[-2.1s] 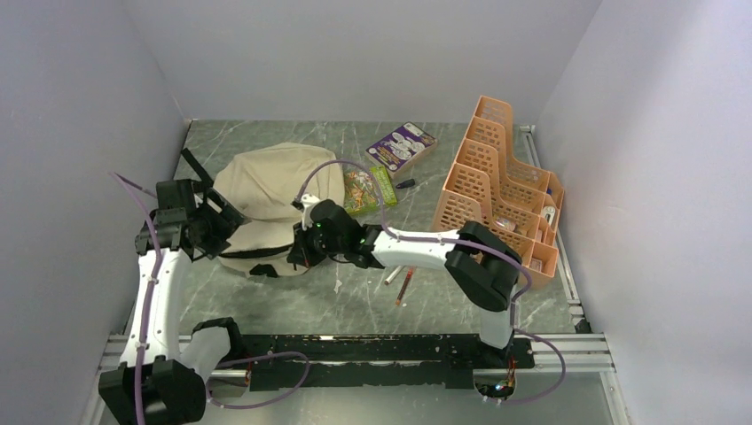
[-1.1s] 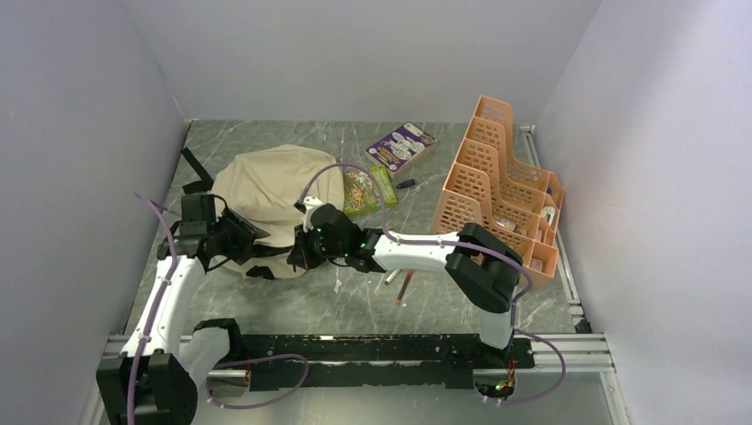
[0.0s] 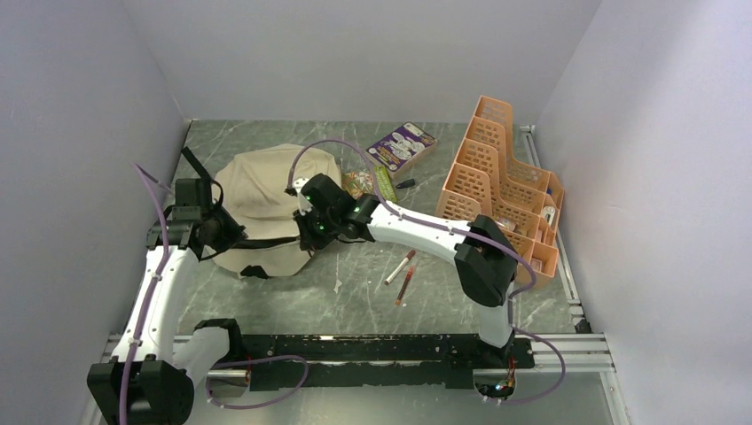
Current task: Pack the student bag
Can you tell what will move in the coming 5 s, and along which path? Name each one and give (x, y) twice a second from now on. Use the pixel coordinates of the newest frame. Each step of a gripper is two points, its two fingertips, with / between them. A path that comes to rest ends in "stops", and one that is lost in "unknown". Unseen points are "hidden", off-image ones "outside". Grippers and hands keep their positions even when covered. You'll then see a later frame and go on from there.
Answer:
robot's left gripper: (243, 235)/(243, 235) (243, 235)/(243, 235) (230, 235)/(253, 219) (273, 219)/(293, 217) (303, 230)/(318, 236) (311, 232)/(326, 240) (309, 235)/(321, 242) (314, 241)/(315, 241) (313, 235)/(314, 235) stops
robot's right gripper: (305, 246)/(305, 246) (317, 240)/(317, 240) (322, 247)/(322, 247) (314, 240)/(314, 240) (318, 238)/(318, 238) (319, 239)/(319, 239) (319, 239)/(319, 239) (322, 241)/(322, 241) (326, 232)/(327, 232) (330, 231)/(331, 230) (334, 223)/(334, 223)

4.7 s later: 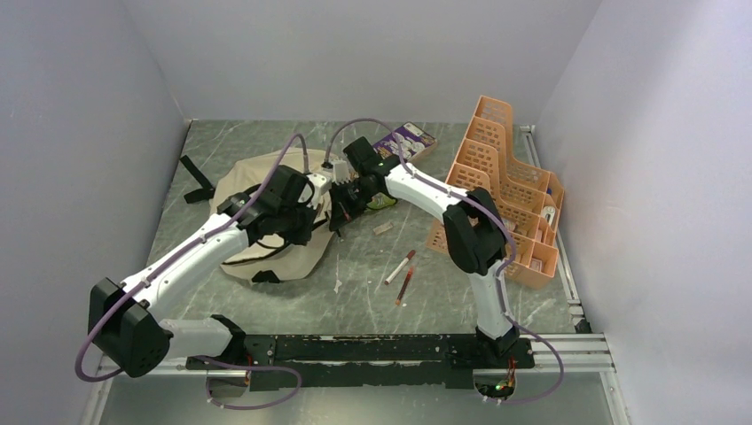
robot's left gripper: (310, 238)/(310, 238) (307, 235)/(307, 235) (297, 244)/(297, 244) (303, 236)/(318, 244) (325, 237)/(338, 246) (330, 234)/(343, 243) (334, 247)/(335, 247) (331, 250)/(331, 250) (330, 248)/(331, 248) (315, 243)/(329, 250) (260, 205)/(284, 203)
robot's right gripper: (333, 228)/(333, 228) (334, 222)/(334, 222) (350, 233)/(350, 233) (343, 225)/(343, 225) (345, 225)/(345, 225) (345, 225)/(345, 225) (347, 226)/(347, 226) (345, 219)/(345, 219) (338, 210)/(338, 210) (342, 216)/(342, 216) (341, 214)/(353, 207)

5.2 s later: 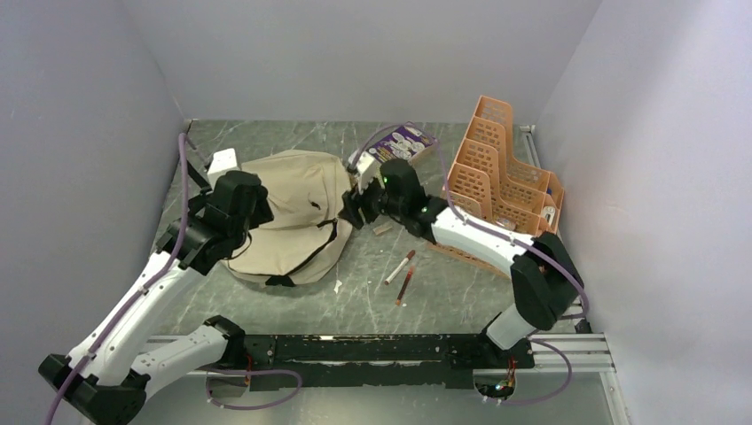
robot's left gripper: (238, 211)/(263, 203) (199, 208)/(225, 194) (199, 211)/(224, 197) (199, 212)/(225, 199) (194, 212)/(220, 198) (190, 213)/(216, 198) (205, 219)/(231, 205) (238, 232)/(262, 222) (259, 233)/(280, 225) (267, 233)/(286, 226) (269, 238)/(287, 232)
robot's right gripper: (338, 215)/(350, 200) (301, 271)/(294, 247) (298, 275)/(288, 259) (284, 262)/(284, 261) (283, 241)/(283, 240) (290, 192)/(290, 192) (313, 174)/(313, 173) (321, 178)/(328, 174) (338, 171)/(355, 164) (363, 216)/(376, 215) (349, 216)/(363, 218)

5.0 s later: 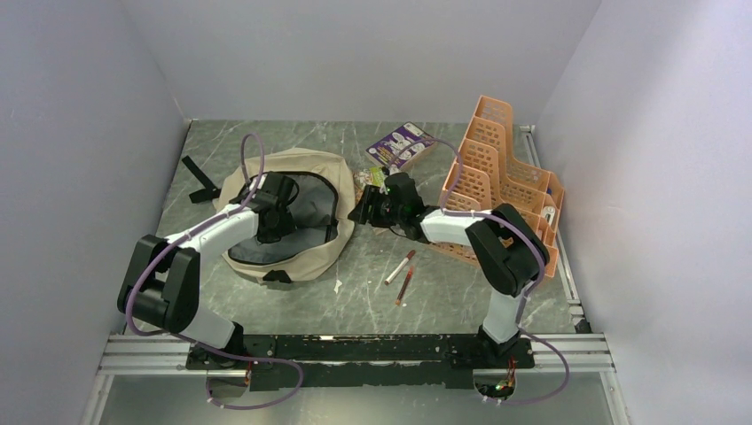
beige backpack: (287, 216) (284, 215) (274, 212) (243, 207) (233, 202) stops
robot's left gripper: (269, 238)/(287, 232) (268, 241)/(287, 234) (266, 228)/(285, 220) (232, 211)/(252, 200) (225, 220)/(245, 210) (221, 226)/(241, 216) (229, 226)/(248, 215) (271, 198)/(292, 191) (298, 205)/(319, 201) (294, 208)/(315, 203) (286, 208)/(309, 202)
robot's right gripper: (349, 216)/(363, 219) (347, 216)/(350, 217) (332, 205)/(332, 205) (290, 198)/(290, 198) (287, 197)/(287, 197) (311, 184)/(320, 183) (341, 168)/(357, 165) (379, 174)/(401, 176) (397, 184)/(422, 186) (422, 188)/(448, 192) (381, 153)/(413, 155)

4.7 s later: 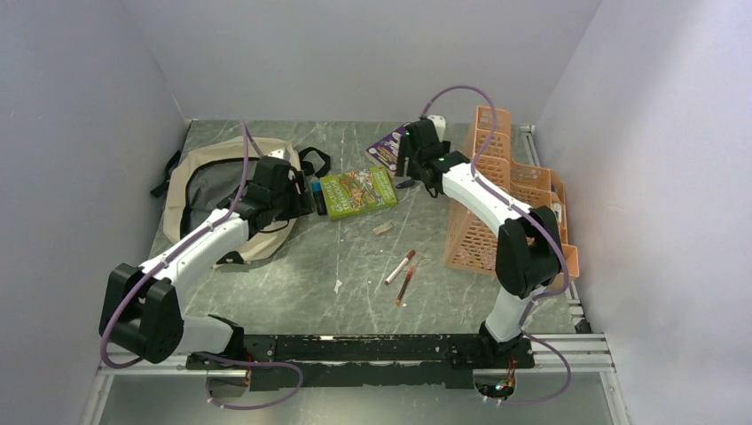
green book: (358, 191) (358, 191) (358, 192) (358, 193) (353, 198) (348, 202) (351, 202) (354, 203) (356, 209) (356, 218) (351, 225)
small beige eraser: (382, 228) (382, 228) (382, 228) (382, 228) (380, 236) (378, 245) (378, 246) (378, 246) (378, 247) (377, 250) (374, 257)
robot's left gripper: (295, 210)/(316, 205) (266, 198)/(296, 189) (275, 198)/(304, 189) (276, 202)/(306, 194) (278, 210)/(307, 202) (280, 215)/(308, 207) (282, 215)/(309, 207) (288, 210)/(315, 204) (302, 227)/(330, 221) (308, 233)/(334, 227) (313, 239)/(339, 233)
robot's right gripper: (404, 169)/(431, 172) (384, 154)/(416, 154) (371, 173)/(398, 176) (372, 188)/(393, 192) (372, 208)/(388, 211) (358, 239)/(376, 238) (351, 197)/(378, 191) (348, 187)/(370, 180) (355, 201)/(373, 196) (360, 231)/(379, 228) (359, 234)/(376, 234)

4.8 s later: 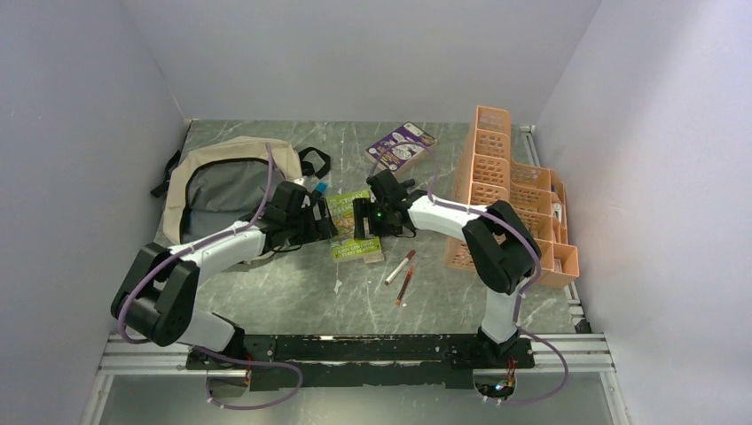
green book: (353, 225) (349, 223) (347, 221) (347, 219) (347, 212) (347, 195) (348, 172) (352, 180) (354, 197) (349, 206) (350, 220)
robot's left gripper: (311, 238)/(338, 233) (315, 244)/(340, 238) (320, 246)/(344, 239) (333, 243)/(350, 233) (343, 240)/(346, 238) (336, 218)/(341, 218) (320, 200)/(325, 205) (312, 200)/(316, 208) (315, 212)/(318, 220) (312, 207)/(319, 227) (314, 193)/(330, 237)
robot's right gripper: (356, 237)/(380, 235) (369, 230)/(370, 230) (369, 229)/(370, 229) (369, 229)/(370, 229) (368, 227)/(372, 228) (378, 212)/(402, 212) (369, 169)/(388, 144) (368, 183)/(372, 141) (359, 210)/(355, 180) (357, 211)/(356, 202) (375, 221)/(373, 211)

